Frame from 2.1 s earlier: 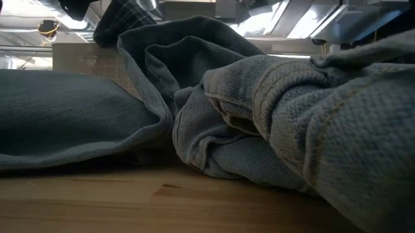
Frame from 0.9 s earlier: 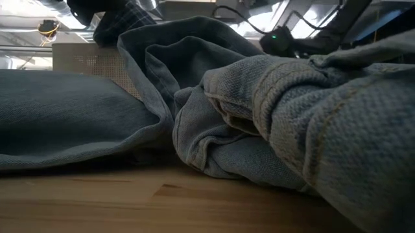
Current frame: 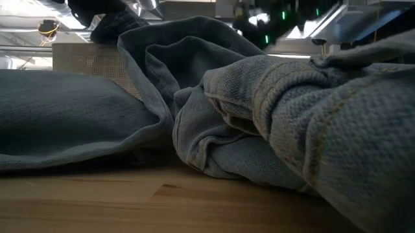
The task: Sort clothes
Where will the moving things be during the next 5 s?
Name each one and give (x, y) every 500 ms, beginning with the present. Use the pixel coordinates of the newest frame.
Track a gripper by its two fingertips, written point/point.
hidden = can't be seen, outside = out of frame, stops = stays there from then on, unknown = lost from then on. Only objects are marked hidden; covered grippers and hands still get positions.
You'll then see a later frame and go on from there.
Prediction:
blue denim jeans: (230, 115) (230, 115) (230, 115) (230, 115) (230, 115) (230, 115) (230, 115) (231, 115) (229, 115) (222, 113) (212, 112)
dark plaid garment: (133, 32) (156, 31) (133, 48) (128, 53) (126, 55) (126, 55) (126, 55) (126, 55) (126, 55) hidden hidden
robot's left gripper: (125, 5)/outside (127, 12)/outside (128, 17)/(124, 7) (128, 19)/(125, 8) (122, 16)/(117, 5) (115, 14)/outside (79, 62)/(71, 47) (69, 106)/(62, 99) (91, 135)/(85, 133) (137, 132)/(132, 126) (154, 119)/(148, 111)
robot's right gripper: (225, 64)/(225, 63) (195, 4)/(195, 4) (162, 59)/(163, 58) (178, 24)/(180, 21) (223, 6)/(217, 4) (298, 44)/(282, 40) (332, 68)/(313, 60) (360, 119)/(338, 108) (341, 125)/(319, 110) (266, 119)/(250, 97) (180, 78)/(170, 57)

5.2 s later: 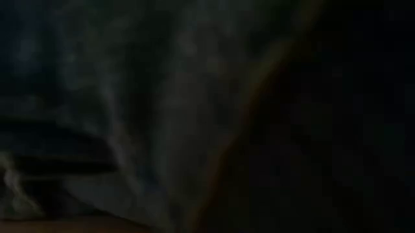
blue denim jeans: (207, 111) (207, 110) (233, 87) (187, 41) hidden hidden (113, 26) (113, 35) (111, 49) (112, 60) (115, 66)
robot's left gripper: (157, 113)/(150, 105) (154, 120)/(146, 114) (140, 21)/outside outside outside outside outside (108, 11)/(115, 10) (90, 38)/(93, 34) (129, 60)/(135, 60) (138, 89)/(144, 88)
robot's right gripper: (154, 74)/(147, 52) (130, 70)/(129, 68) outside outside outside outside (185, 13)/(185, 12) (196, 63)/(196, 62) (195, 63)/(195, 62) (193, 63)/(193, 62) (191, 62)/(191, 61)

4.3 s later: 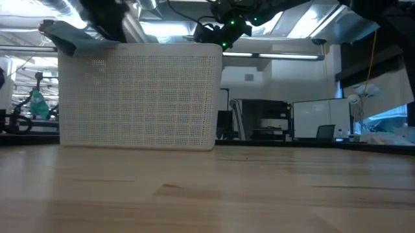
blue denim jeans: (110, 58) (113, 64) (117, 69) (120, 74) hidden hidden hidden hidden hidden hidden hidden
robot's left gripper: (118, 44)/(123, 46) (132, 80)/(138, 80) (134, 114)/(139, 113) (136, 81)/(142, 80) (134, 55)/(139, 53) (132, 58)/(138, 56) (128, 42)/(133, 39) (134, 38)/(137, 33) (121, 9)/outside outside (78, 12)/outside
robot's right gripper: (193, 63)/(193, 62) (192, 63)/(192, 62) (191, 64)/(191, 63) (190, 64)/(190, 63) (172, 79)/(172, 77) (171, 84)/(170, 82) (175, 35)/(175, 33) (184, 29)/(184, 27) (210, 1)/outside outside (264, 3)/(261, 2)

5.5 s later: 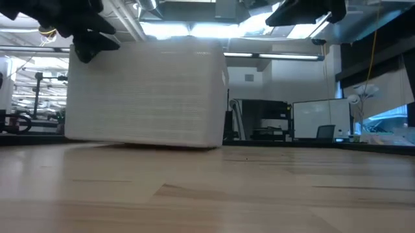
white perforated laundry basket: (147, 93) (150, 94) (152, 96) stops
robot's left gripper: (120, 51)/(117, 39) (122, 46)/(114, 32) (113, 55)/(105, 43) (109, 65)/(100, 55) (109, 62)/(100, 52) (109, 58)/(99, 49) (106, 51)/(95, 43) stops
robot's right gripper: (267, 19)/(264, 17) (269, 30)/(265, 29) (292, 41)/(287, 40) (309, 61)/(304, 60) (322, 68)/(317, 66) (327, 58)/(322, 56) (324, 51)/(320, 49) (324, 60)/(320, 56) stops

